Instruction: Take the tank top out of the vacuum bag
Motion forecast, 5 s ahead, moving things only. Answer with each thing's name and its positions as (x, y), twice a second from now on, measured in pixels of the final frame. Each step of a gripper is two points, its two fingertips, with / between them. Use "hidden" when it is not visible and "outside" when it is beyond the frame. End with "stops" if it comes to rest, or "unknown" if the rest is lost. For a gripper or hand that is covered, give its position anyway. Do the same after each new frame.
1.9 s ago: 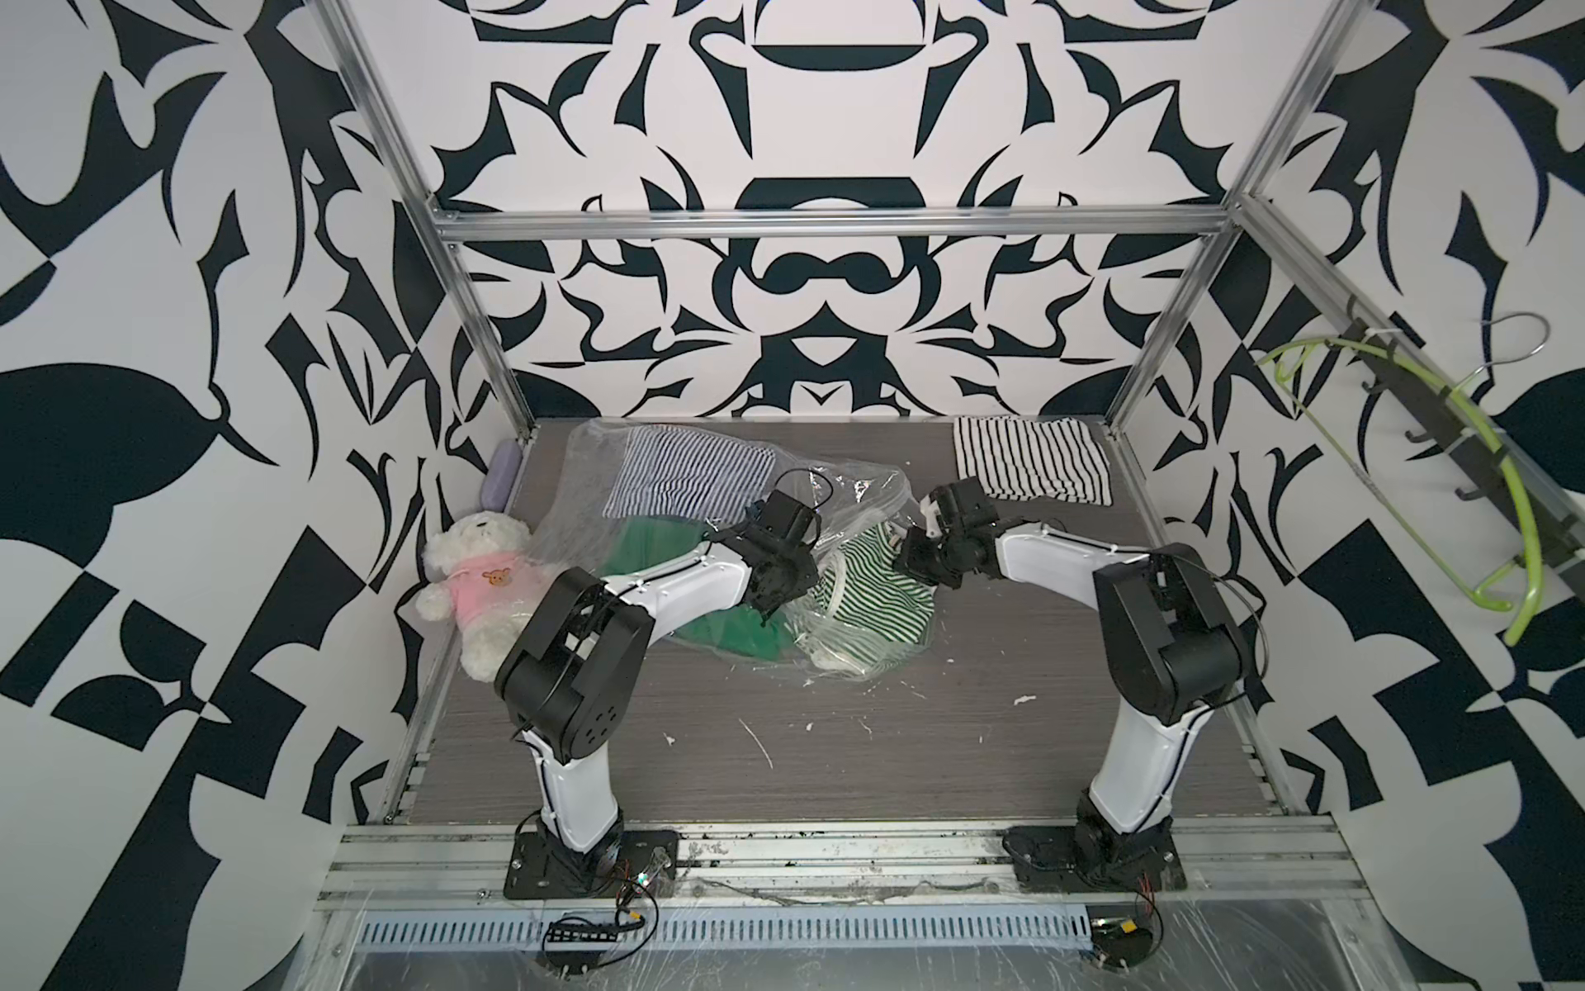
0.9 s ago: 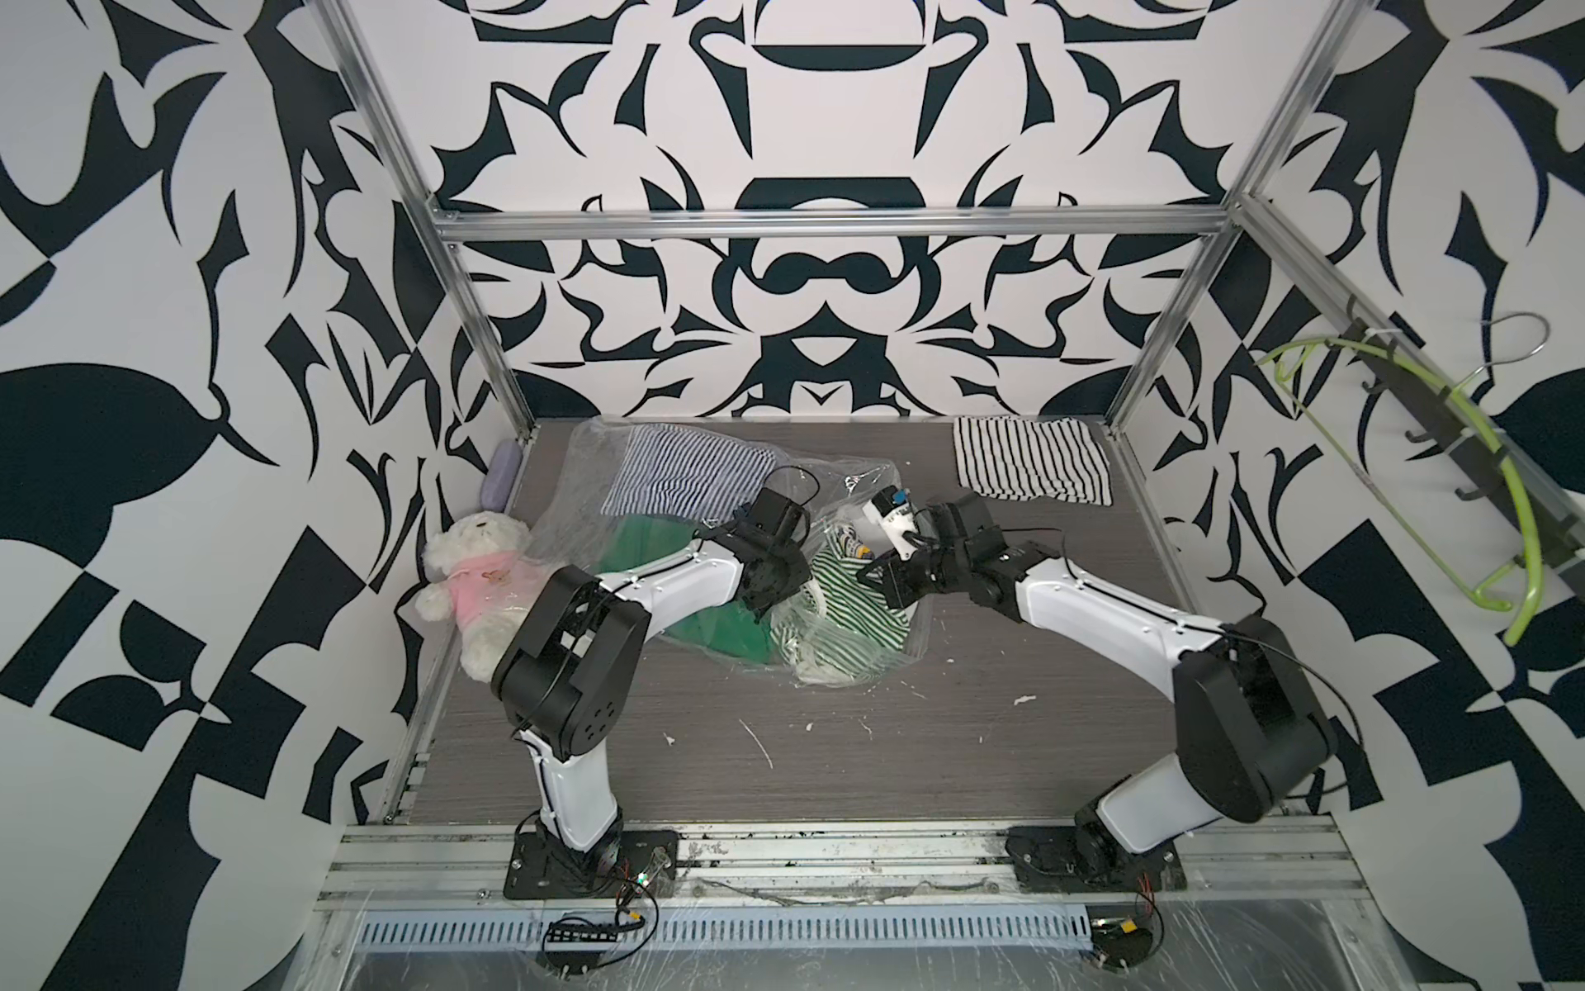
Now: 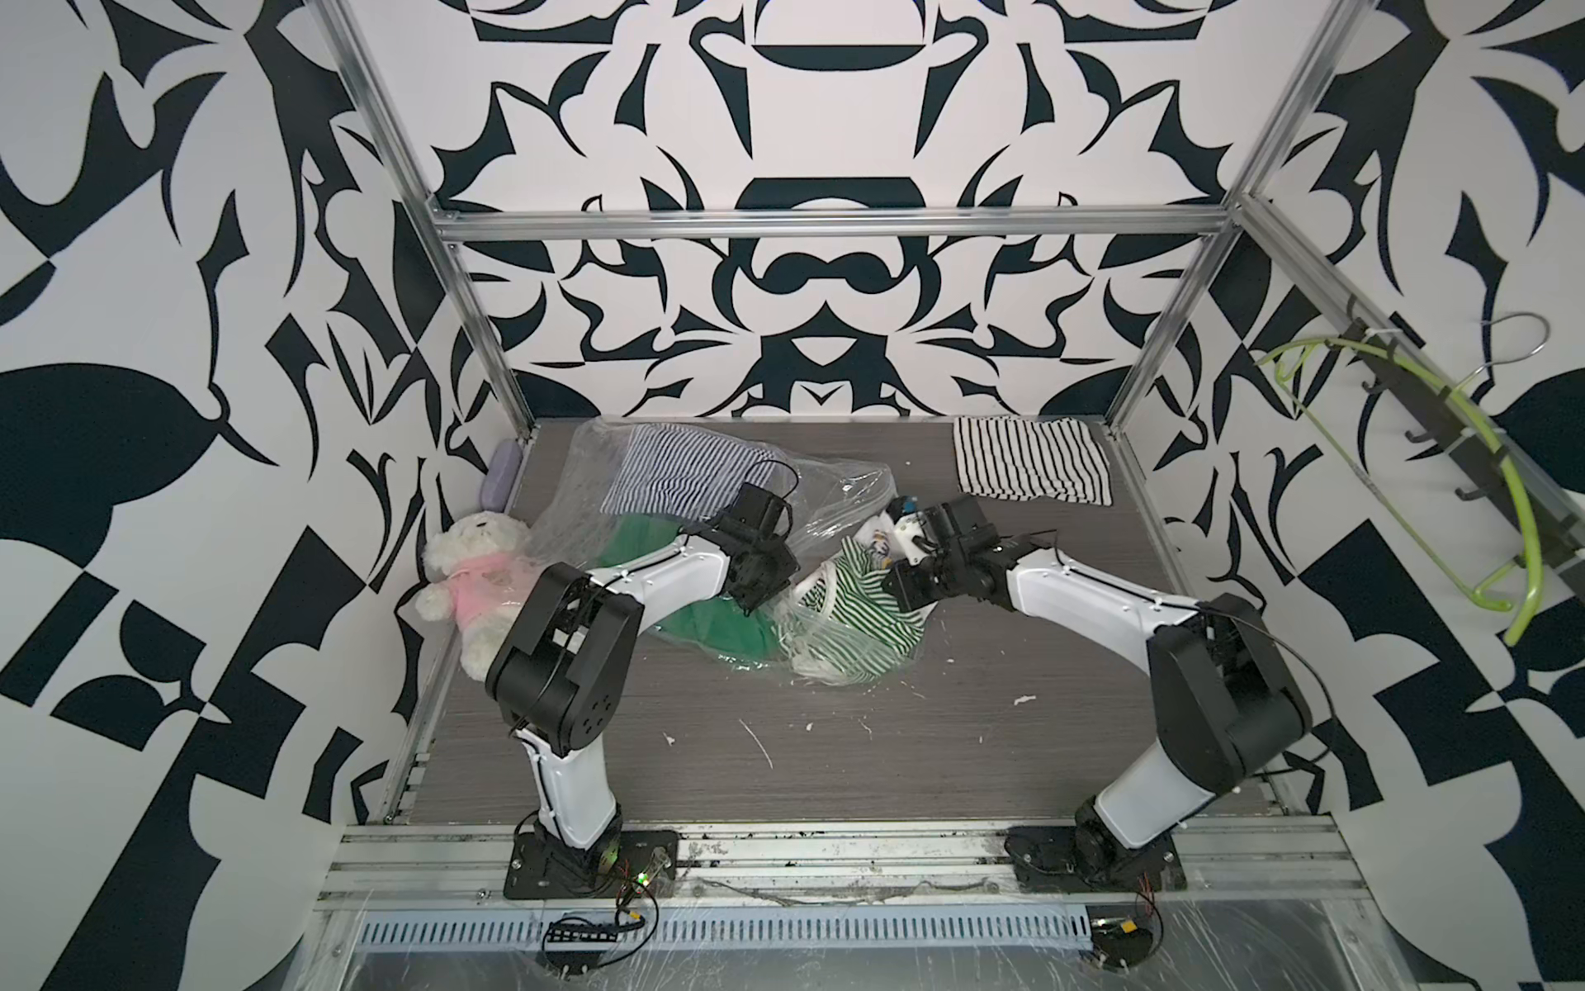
green and white striped tank top: (854, 612) (840, 590) (835, 587) (837, 587) (840, 587) (840, 587) (840, 587) (840, 587) (840, 587) (854, 583) (882, 581)
robot's right gripper: (887, 585)/(889, 585) (883, 551)/(885, 551) (860, 551)/(892, 555) (871, 535)/(903, 536) (876, 542)/(909, 539) (860, 529)/(883, 527) (865, 537)/(901, 535) (877, 542)/(904, 546) (882, 537)/(895, 538) (895, 539)/(897, 540) (957, 556)/(959, 557)

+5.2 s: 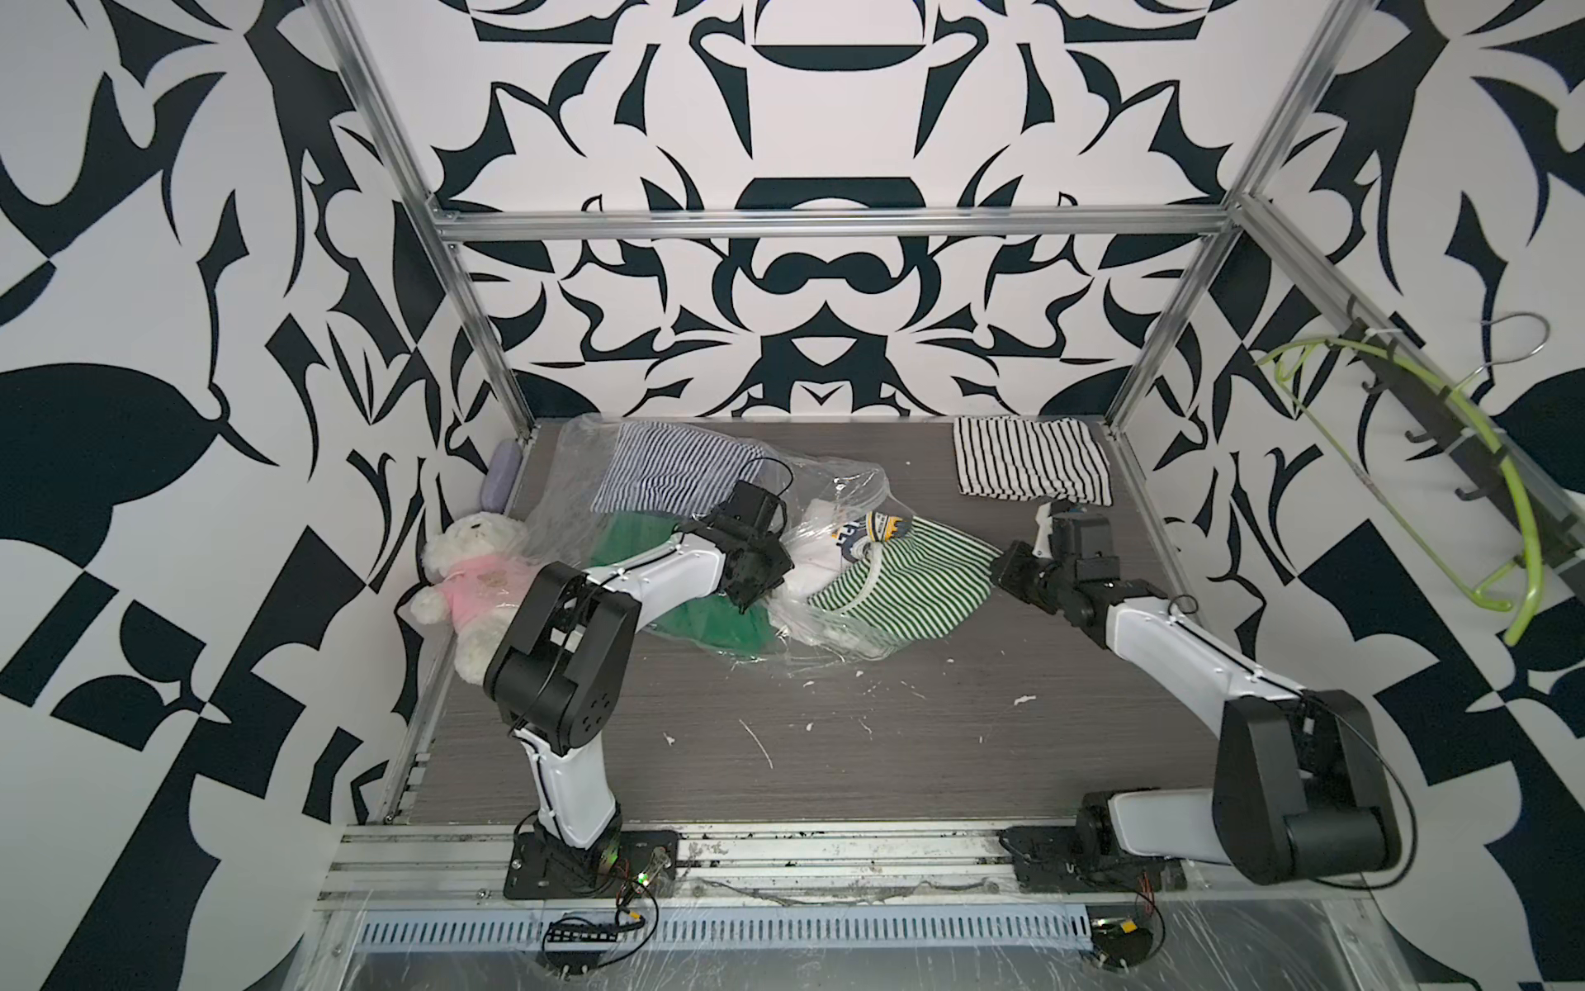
green and white striped tank top: (909, 585) (948, 597) (948, 597) (955, 597) (1035, 582) (1035, 585) (1030, 580) stops
robot's right gripper: (995, 565)/(997, 566) (1010, 572)/(1059, 604) (967, 556)/(1014, 559) (987, 563)/(989, 563) (1076, 550)/(1086, 551) (1022, 527)/(1067, 530) (971, 603)/(996, 627) (996, 608)/(1006, 627) (992, 590)/(999, 605) (986, 589)/(993, 604) (987, 595)/(987, 596)

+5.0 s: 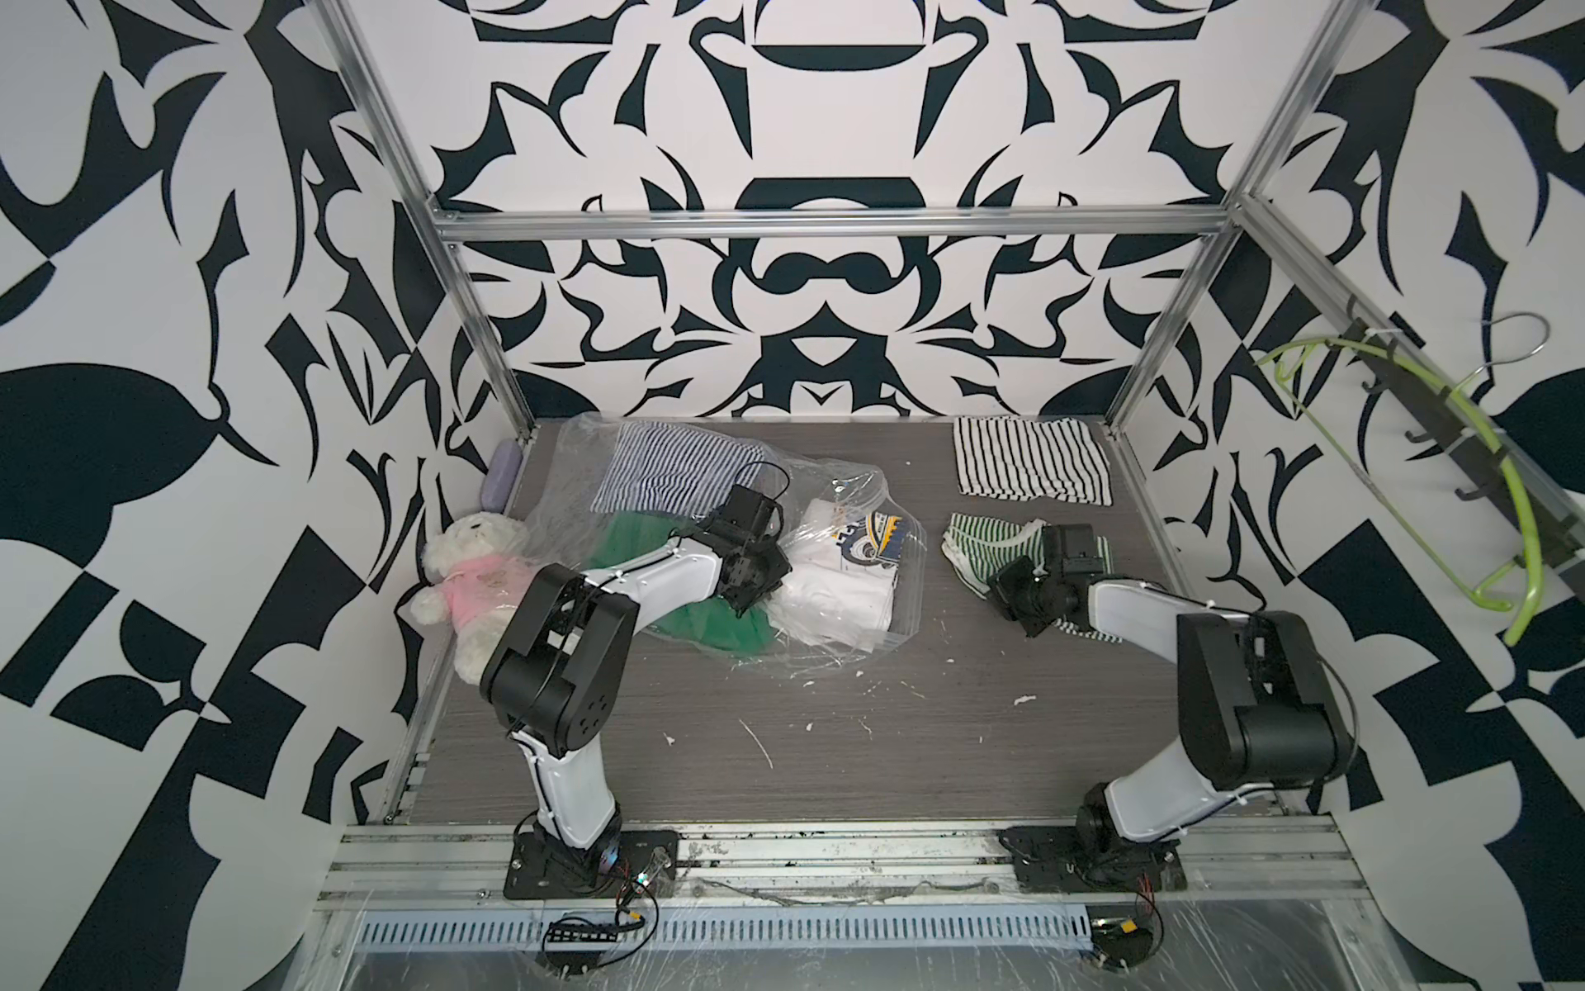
green and white striped tank top: (1030, 572) (1016, 587) (1011, 604) (1013, 602) (1043, 575) (1038, 540) stops
robot's right gripper: (987, 595)/(987, 596) (961, 603)/(962, 604) (963, 569)/(1012, 601) (977, 601)/(1037, 615) (1010, 571)/(1068, 583) (1007, 537)/(1063, 543) (957, 533)/(1009, 541) (878, 562)/(915, 574) (876, 544)/(878, 545) (905, 595)/(910, 599) (873, 541)/(914, 539)

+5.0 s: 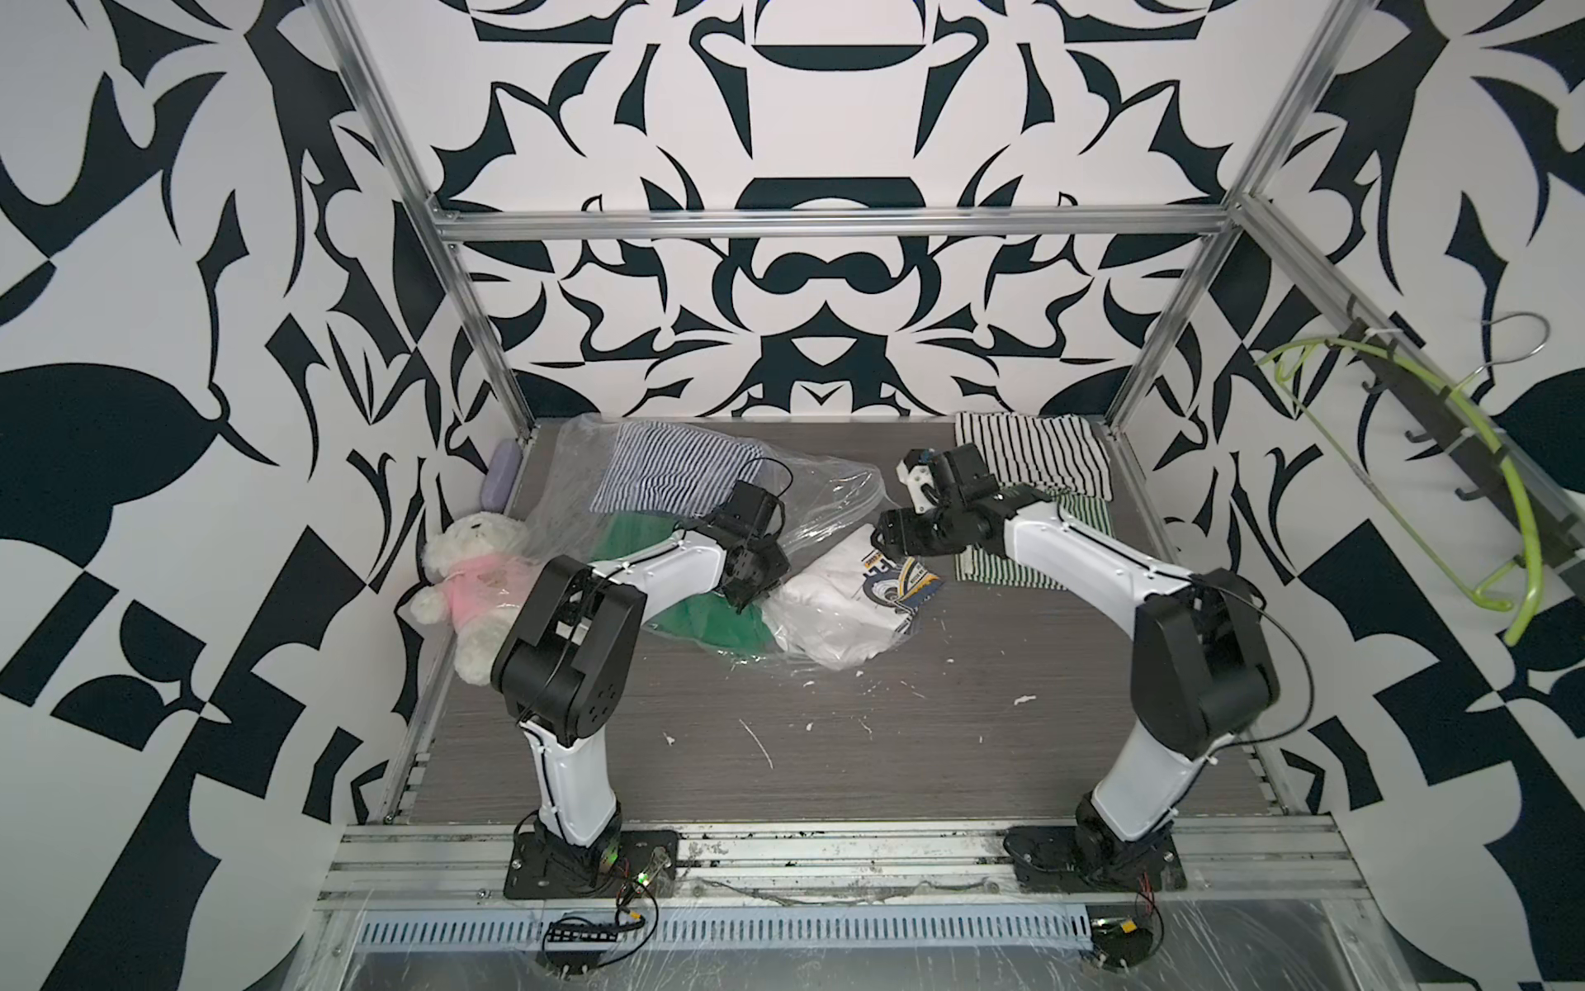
robot's left gripper: (772, 580)/(773, 579) (775, 579)/(776, 578) (808, 598)/(809, 597) (814, 596)/(814, 596) (814, 595)/(815, 595) (815, 595)/(816, 594) (815, 595)/(816, 594) (815, 594)/(816, 593) (814, 593)/(815, 593) (813, 592)/(814, 592) (791, 583)/(792, 583)
robot's right gripper: (873, 541)/(914, 539) (881, 551)/(917, 547) (875, 561)/(903, 561) (867, 565)/(888, 571) (839, 589)/(859, 583) (849, 599)/(876, 578) (826, 636)/(845, 612) (877, 557)/(909, 539) (899, 585)/(927, 579) (906, 584)/(908, 584) (920, 551)/(923, 551)

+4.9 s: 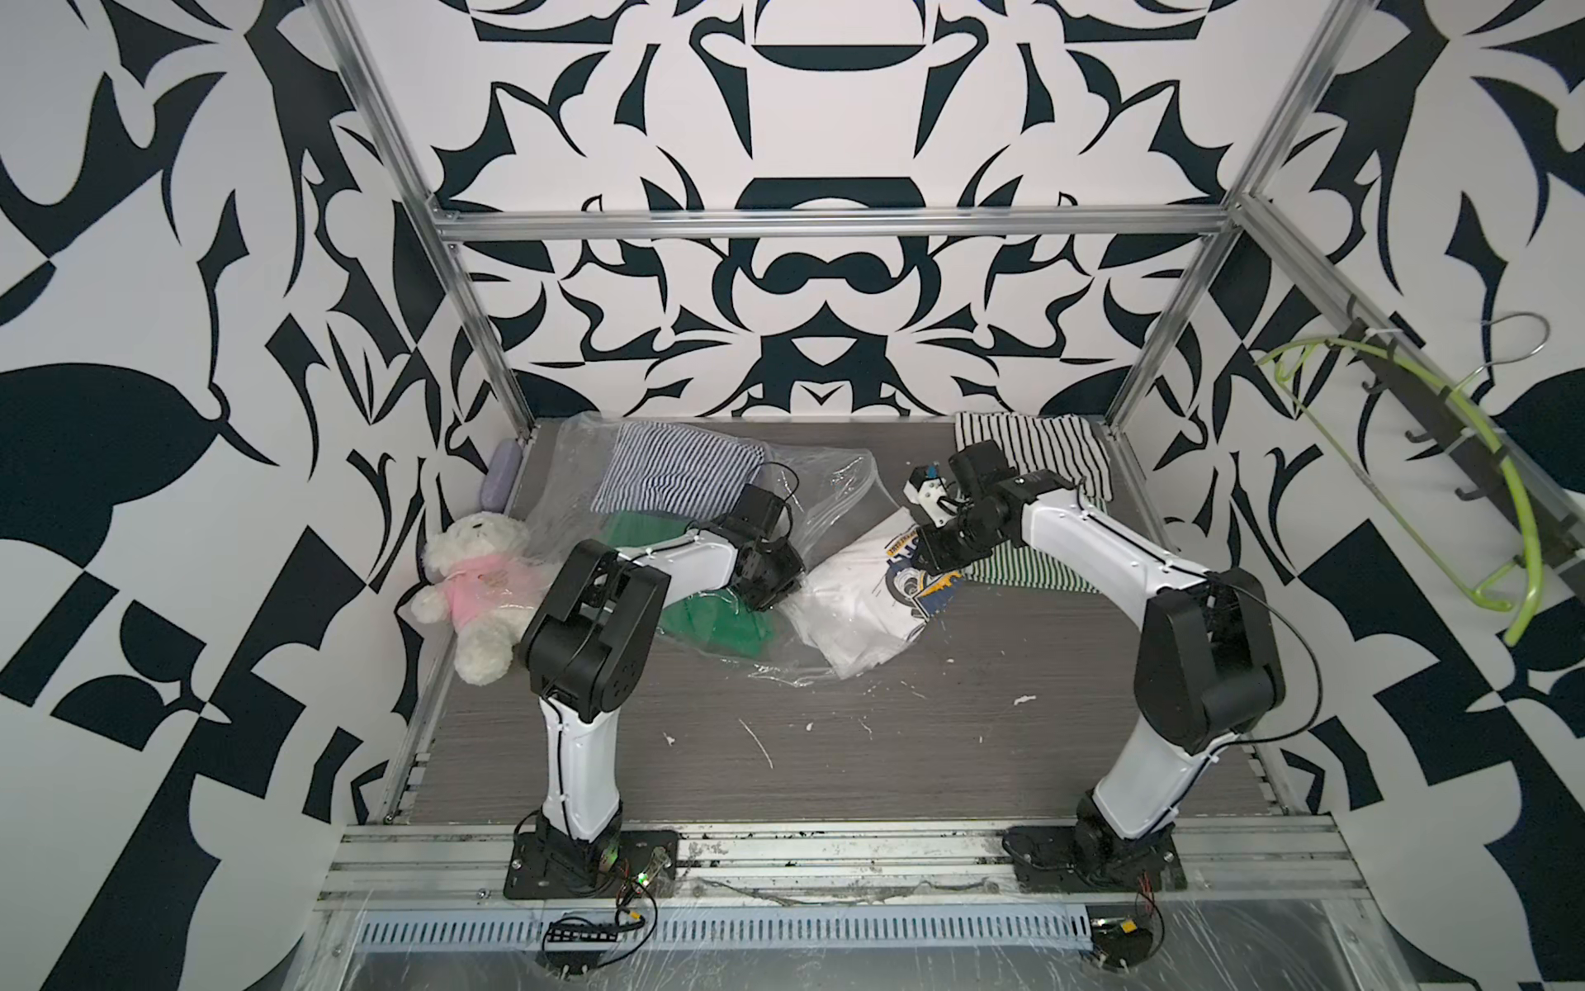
white garment with printed logo: (869, 592) (915, 556) (960, 523) (1013, 512) (1029, 525) stops
robot's left gripper: (796, 587)/(797, 586) (775, 565)/(775, 565) (772, 564)/(773, 563) stops
robot's right gripper: (916, 562)/(919, 561) (958, 523)/(961, 523) (1002, 506)/(1006, 506) (1064, 491)/(1068, 492) (1059, 523)/(1093, 531) (1045, 504)/(1094, 514) (1014, 529)/(1065, 545) (879, 506)/(924, 507) (793, 575)/(825, 581) (737, 564)/(760, 573) (721, 593)/(732, 597)

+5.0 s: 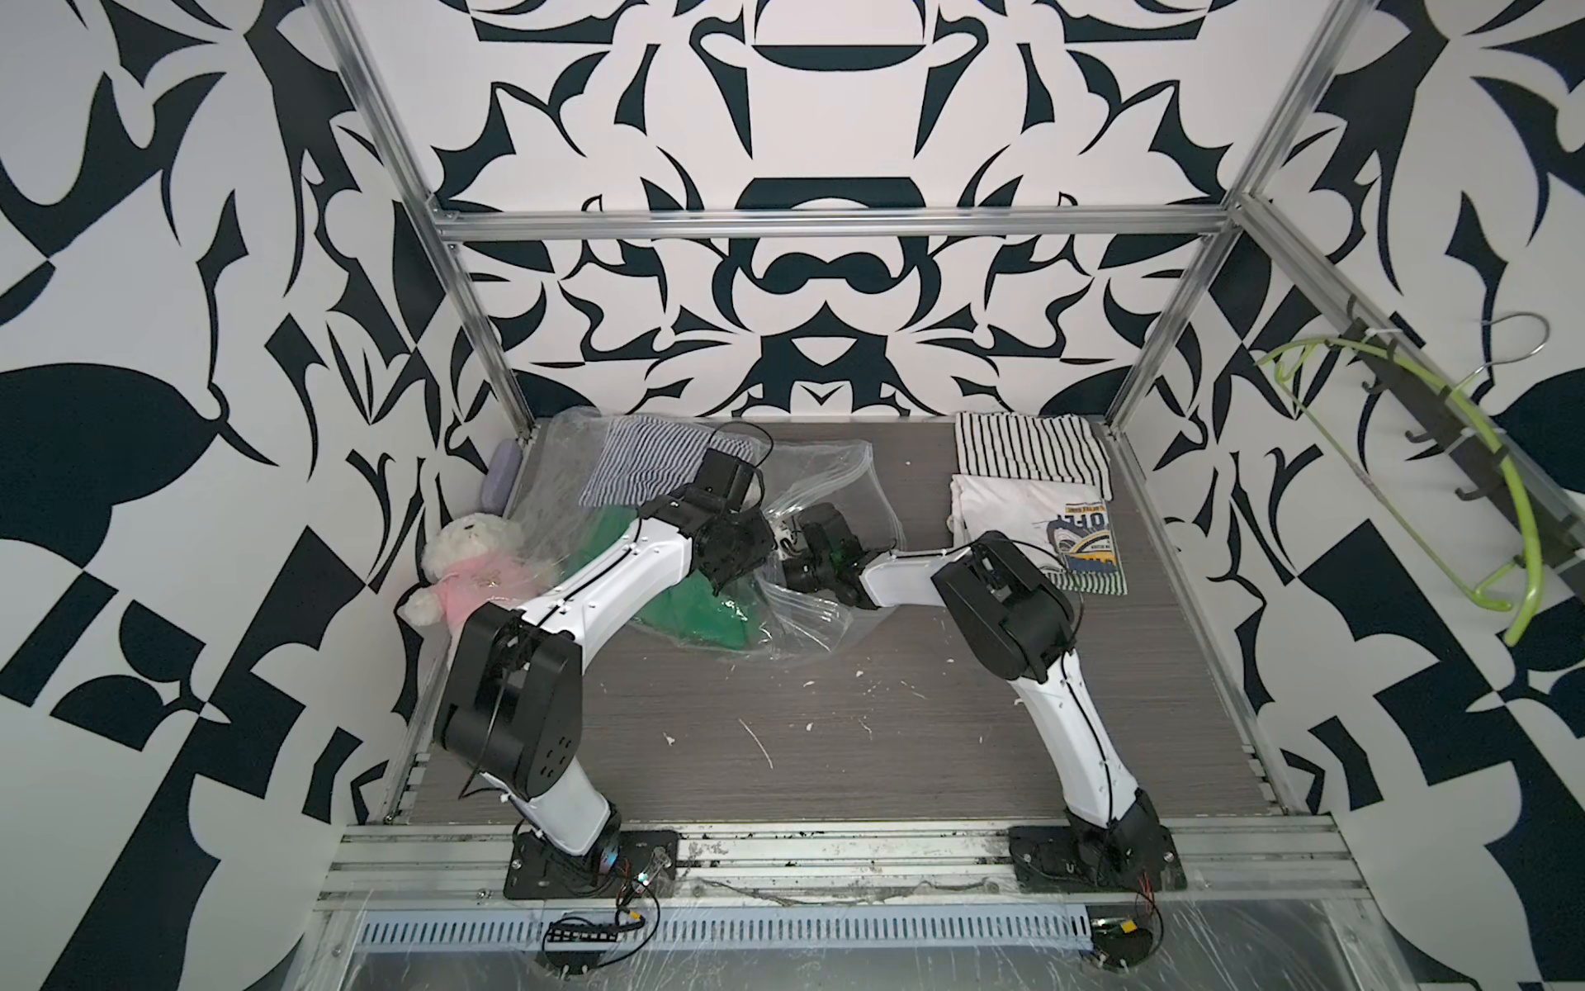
solid green garment: (671, 577) (706, 584) (741, 592) (790, 589) (814, 585) (812, 585) (797, 590) (877, 580) (911, 587) (873, 578) (839, 574)
robot's left gripper: (766, 556)/(766, 556) (751, 568)/(751, 568) (738, 572)/(739, 571) (733, 570)/(733, 569) (732, 571)/(733, 570) (738, 570)/(739, 570) (738, 577)/(739, 576) (727, 576)/(728, 576) (722, 580)/(723, 579) (723, 581)/(723, 581) (740, 576)/(741, 576)
robot's right gripper: (721, 593)/(732, 597) (752, 615)/(754, 615) (810, 607)/(811, 607) (888, 587)/(889, 587) (890, 579)/(924, 588) (853, 591)/(897, 593) (852, 599)/(856, 598) (920, 581)/(924, 581) (962, 595)/(966, 596) (918, 572)/(921, 572) (863, 578)/(867, 578)

